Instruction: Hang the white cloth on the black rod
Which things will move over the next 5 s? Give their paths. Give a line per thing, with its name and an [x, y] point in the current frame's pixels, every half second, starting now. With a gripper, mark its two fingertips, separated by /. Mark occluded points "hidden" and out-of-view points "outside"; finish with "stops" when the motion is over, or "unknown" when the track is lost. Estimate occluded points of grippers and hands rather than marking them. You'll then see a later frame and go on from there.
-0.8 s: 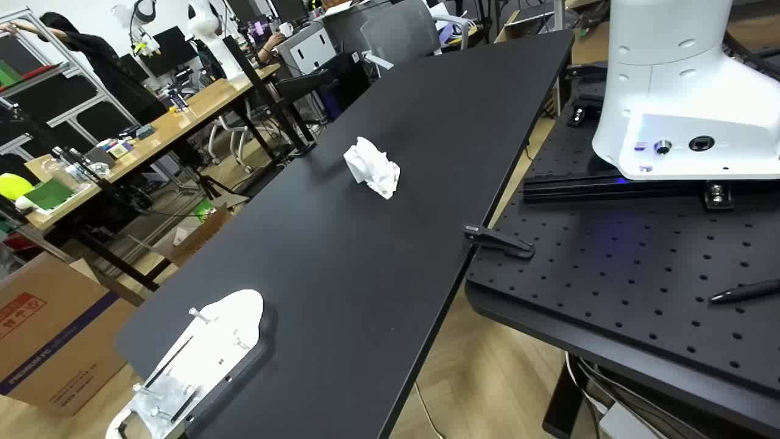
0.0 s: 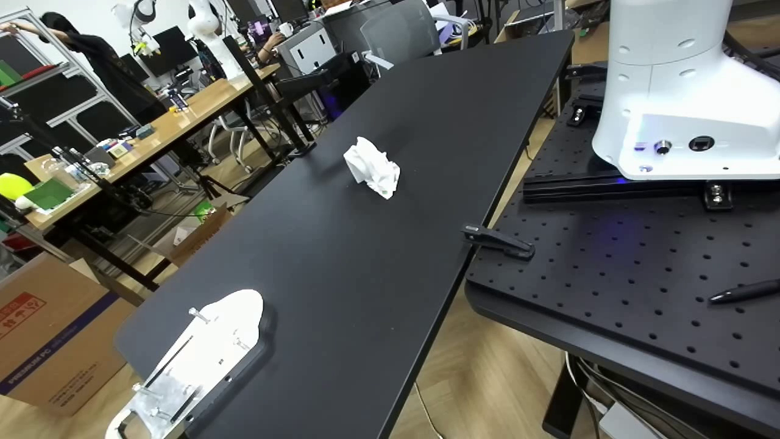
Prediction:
black two-finger gripper: outside outside outside [346, 57]/[377, 48] [338, 82]/[373, 67] [343, 103]/[382, 82] [346, 135]/[385, 110] [341, 159]/[379, 133] [346, 163]/[379, 135] [353, 157]/[381, 129] [362, 160]/[380, 141]

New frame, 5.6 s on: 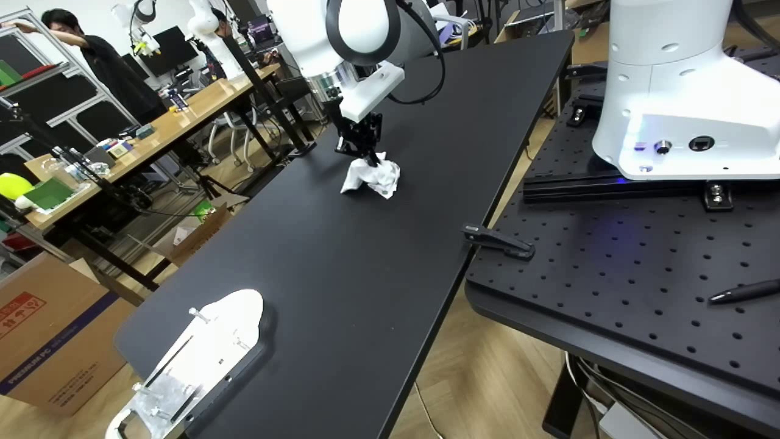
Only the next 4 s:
white cloth: [372, 174] [367, 173] [341, 151] [308, 101] [298, 55] [310, 56] [317, 69] [320, 79] [322, 79]
black two-finger gripper: [373, 166]/[378, 161] [356, 161]/[361, 158] [318, 115]/[323, 111] [283, 53]/[288, 51] outside [284, 9]/[289, 6] [310, 33]/[315, 31] [325, 54]/[331, 50] [315, 62]/[334, 48]

